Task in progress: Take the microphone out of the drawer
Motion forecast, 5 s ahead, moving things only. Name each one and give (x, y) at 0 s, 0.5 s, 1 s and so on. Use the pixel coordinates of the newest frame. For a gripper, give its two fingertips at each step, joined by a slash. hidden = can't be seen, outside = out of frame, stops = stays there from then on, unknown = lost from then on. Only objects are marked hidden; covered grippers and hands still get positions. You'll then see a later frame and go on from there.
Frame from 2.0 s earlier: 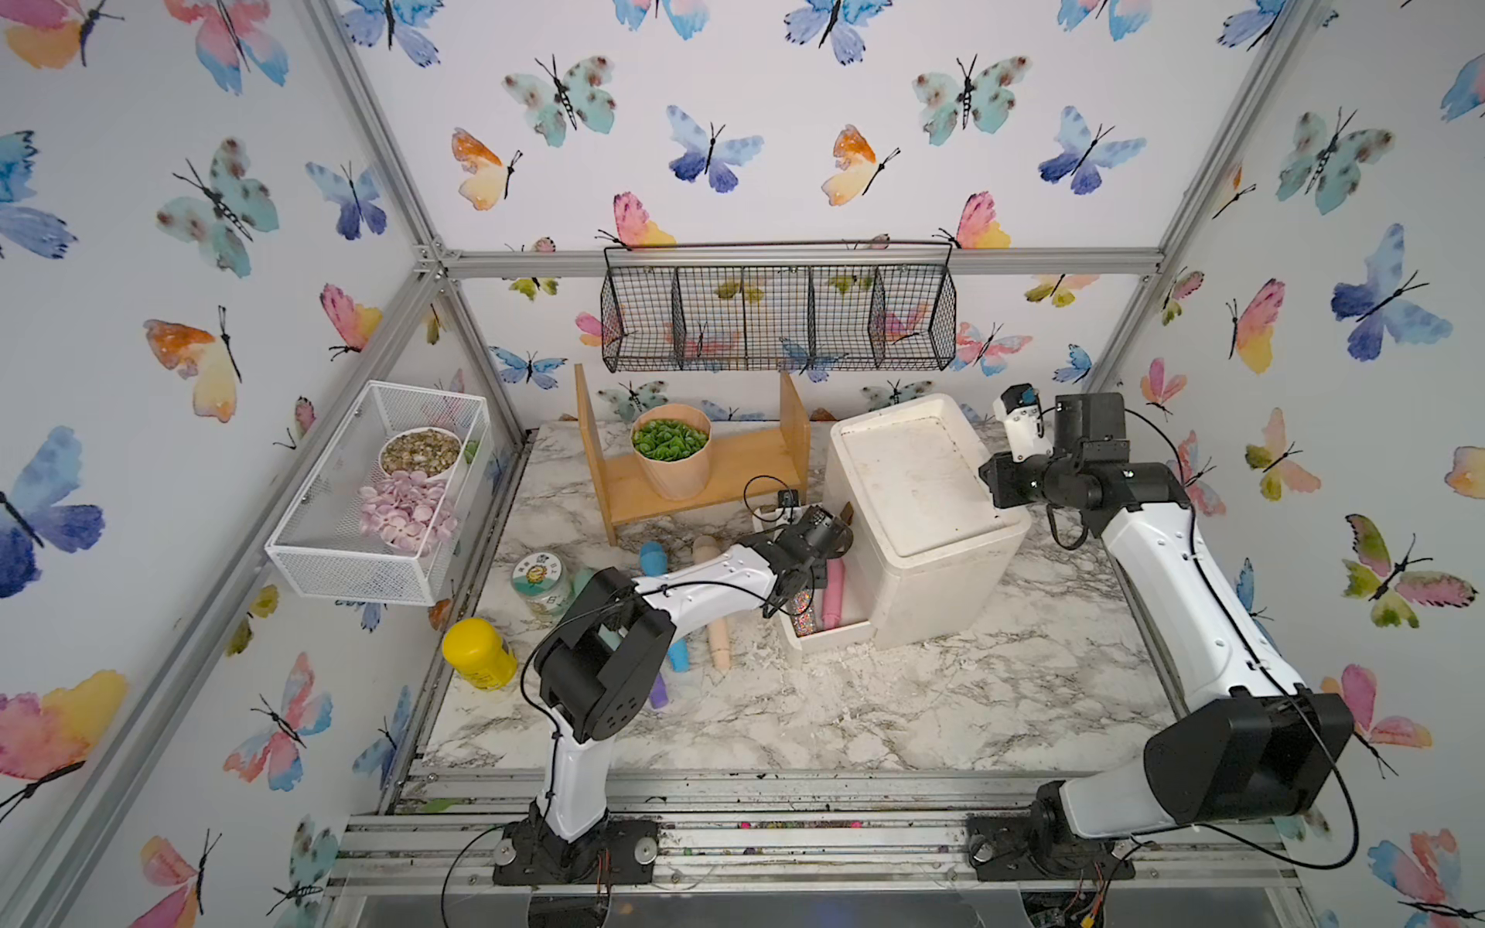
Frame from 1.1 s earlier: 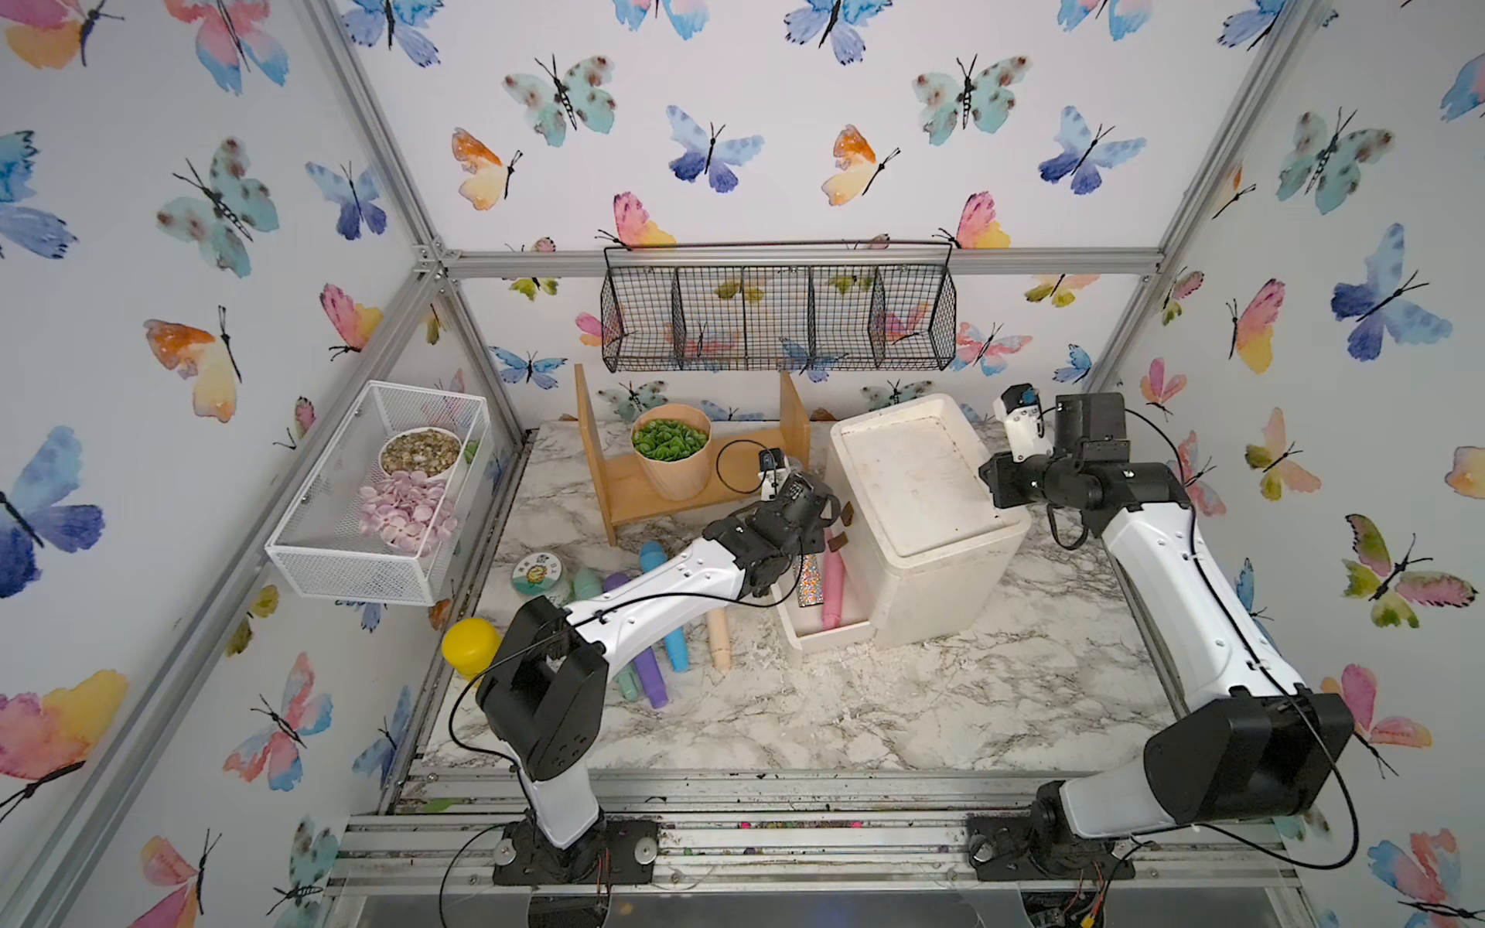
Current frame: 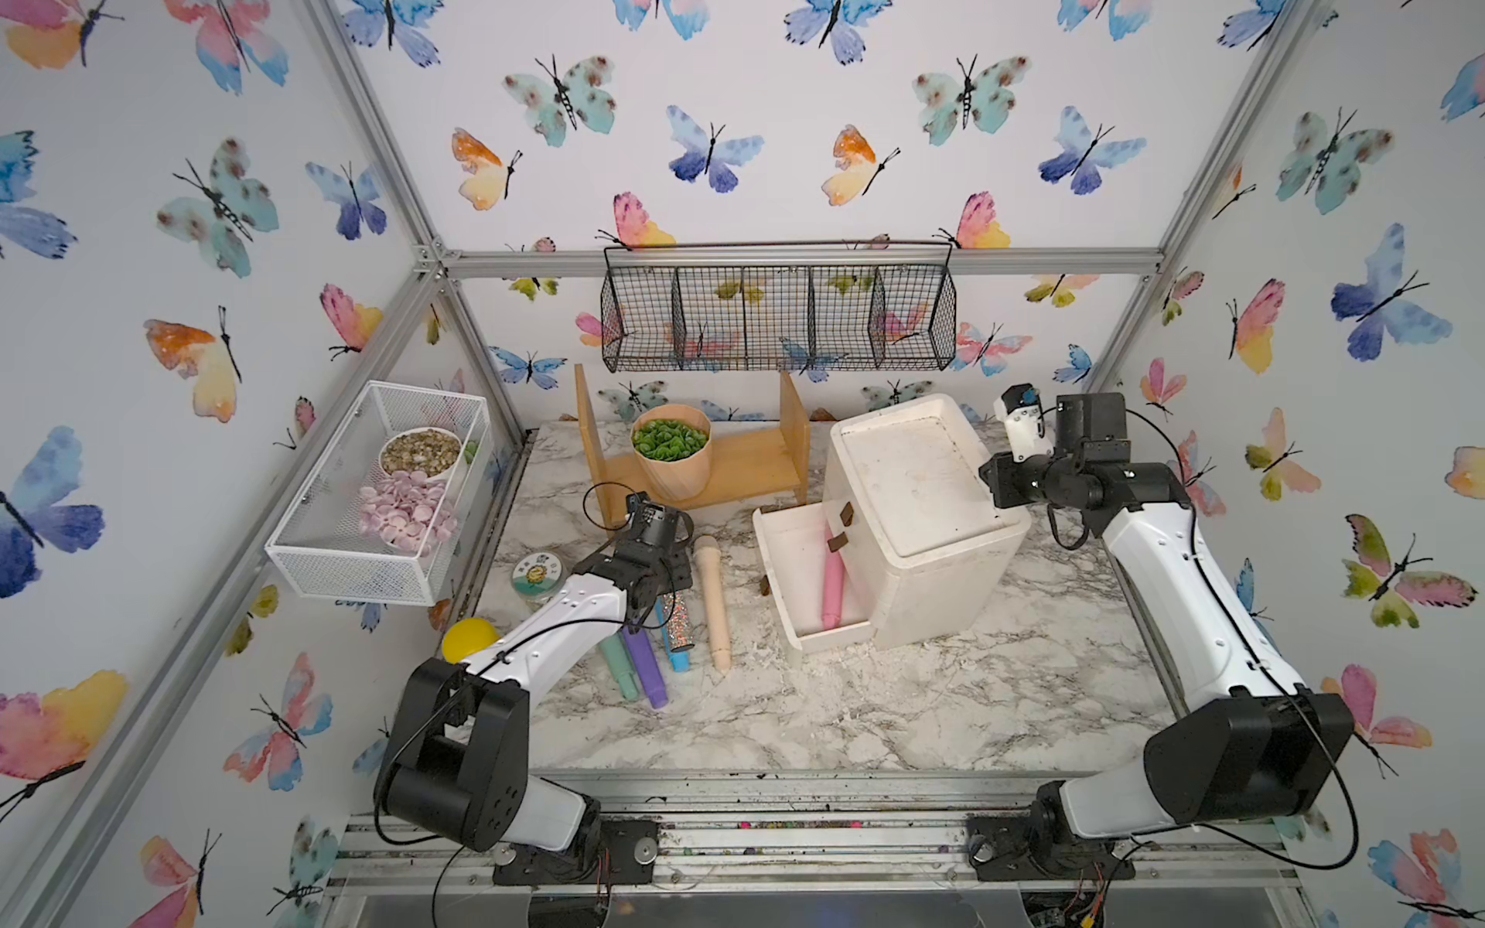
left gripper: (664, 582)/(687, 582) (673, 594)/(696, 592) (673, 603)/(696, 601) (669, 603)/(700, 601) (666, 585)/(698, 582) (719, 575)/(749, 578) (796, 590)/(823, 592) (819, 594)/(845, 596) stops

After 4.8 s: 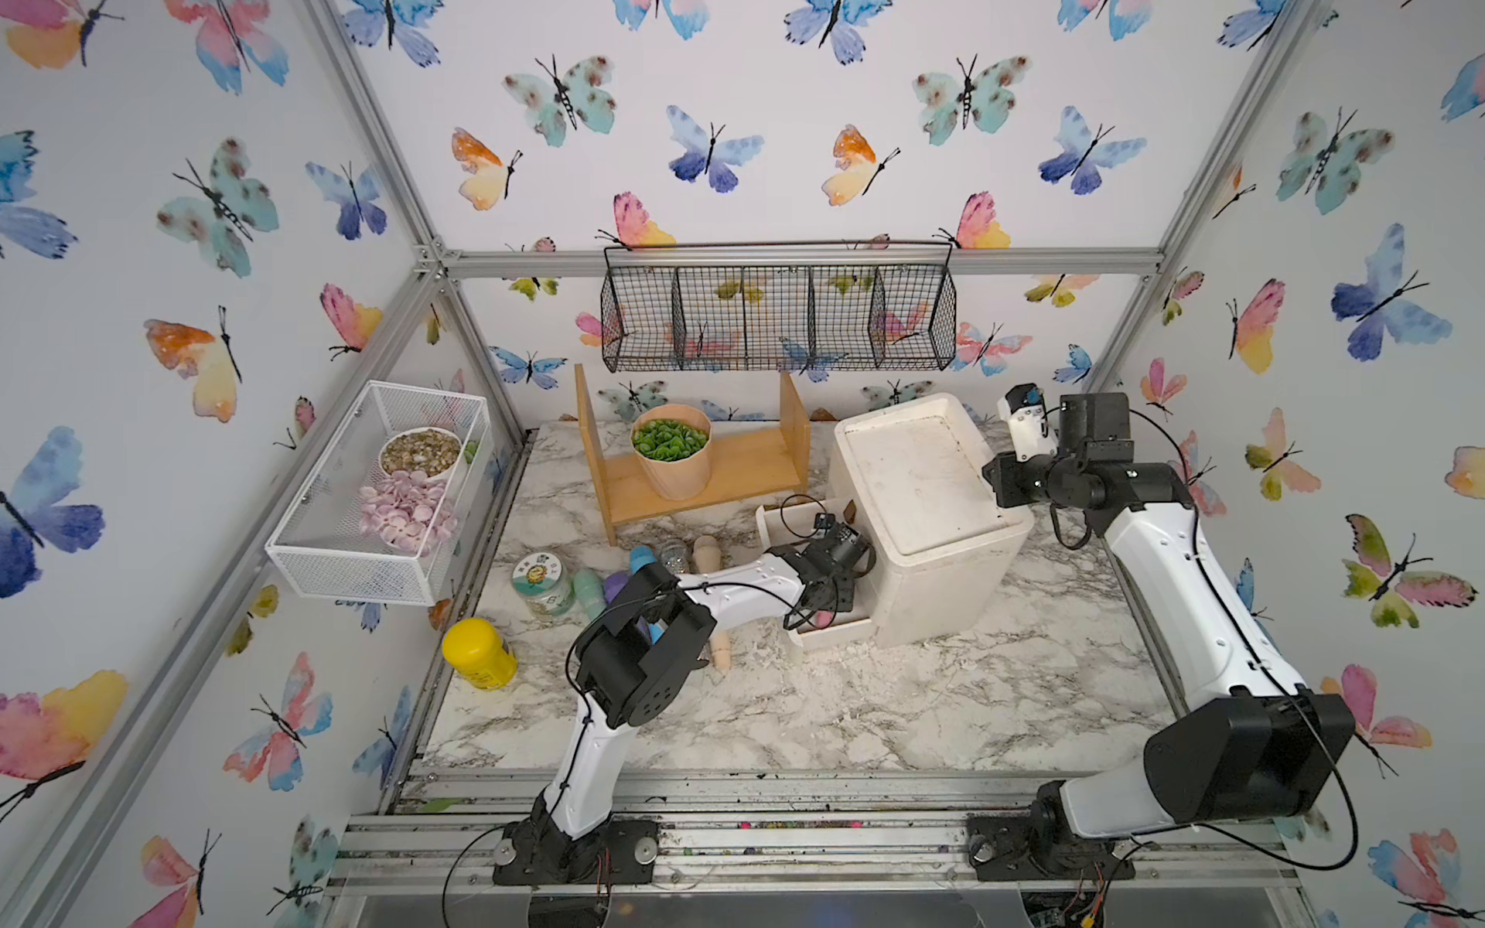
pink microphone: (831, 573) (828, 573) (824, 573) (820, 569) (812, 559) (798, 517) (689, 527) (708, 561) (731, 592) (755, 602) (758, 608)
left gripper: (821, 589)/(845, 592) (820, 586)/(844, 585) (819, 583)/(842, 579) (814, 577)/(837, 572) (805, 570)/(828, 565) (791, 548)/(814, 545) (684, 557)/(708, 554) (700, 586)/(723, 585) (719, 612)/(742, 612) (744, 619)/(766, 618) (745, 618)/(773, 614)

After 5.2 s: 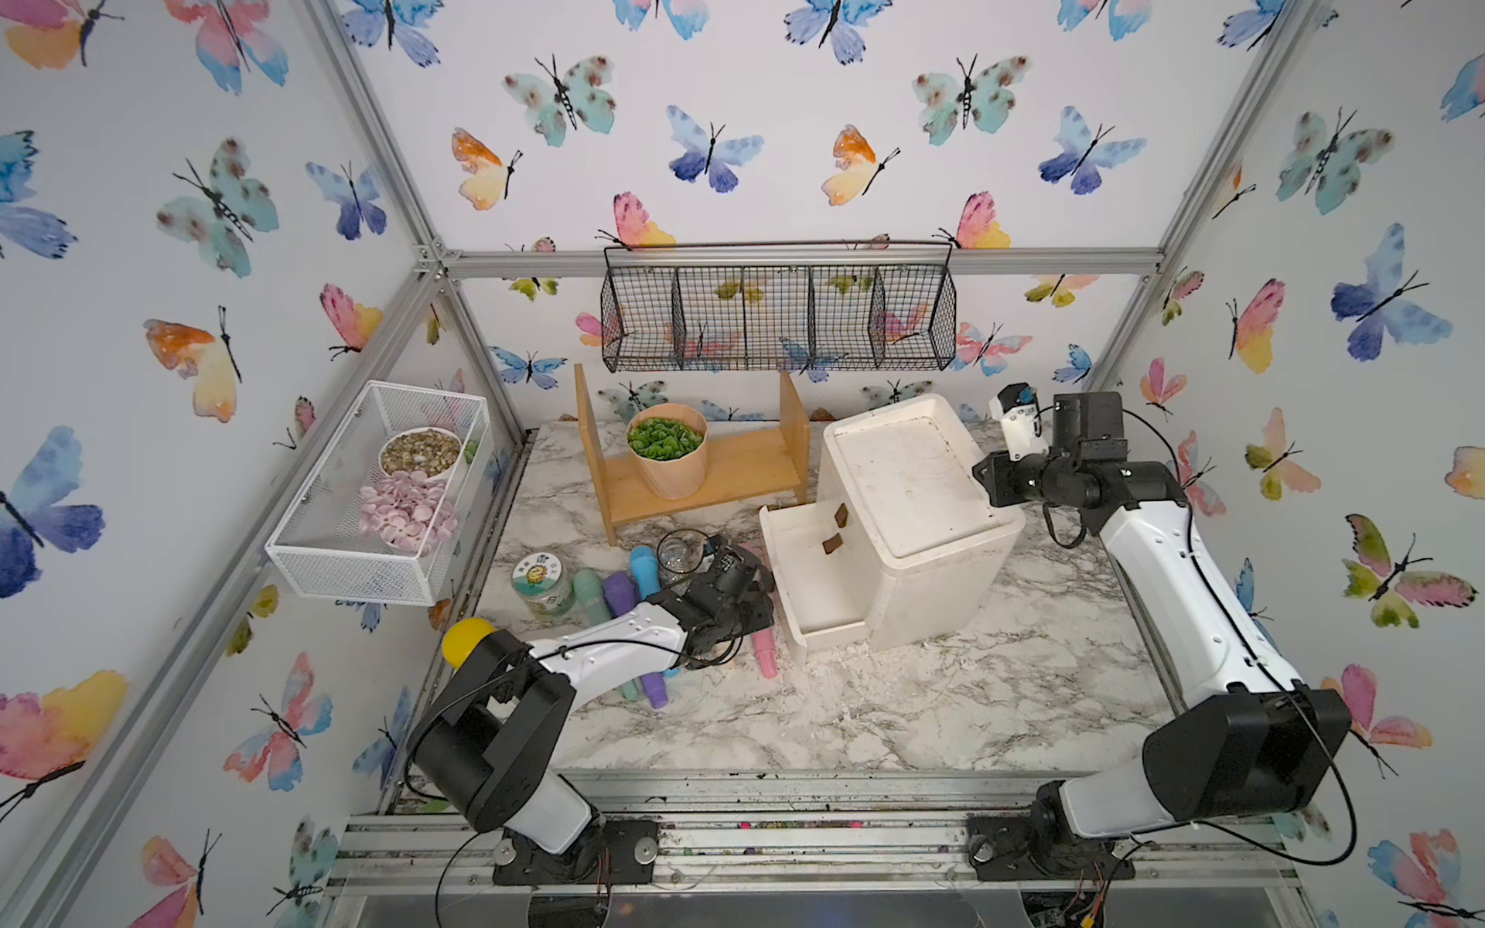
white drawer: (826, 575) (826, 575) (826, 575) (859, 568) (884, 562) stops
left gripper: (740, 615)/(773, 610) (742, 596)/(764, 597) (747, 585)/(763, 591) (794, 575)/(808, 582) (822, 566)/(834, 573) (773, 571)/(792, 575) (708, 579)/(735, 579) (654, 590)/(687, 588) (626, 601)/(658, 599) (616, 598)/(652, 595) (594, 587)/(631, 582)
right gripper: (972, 469)/(984, 494) (972, 469)/(984, 494) (972, 469)/(984, 494) (972, 469)/(984, 494) (972, 469)/(984, 494) (995, 454)/(1002, 479) (1023, 436)/(1024, 461) (1032, 462)/(1027, 487) (1012, 549)/(1003, 573) (994, 593)/(985, 618) (987, 585)/(978, 610)

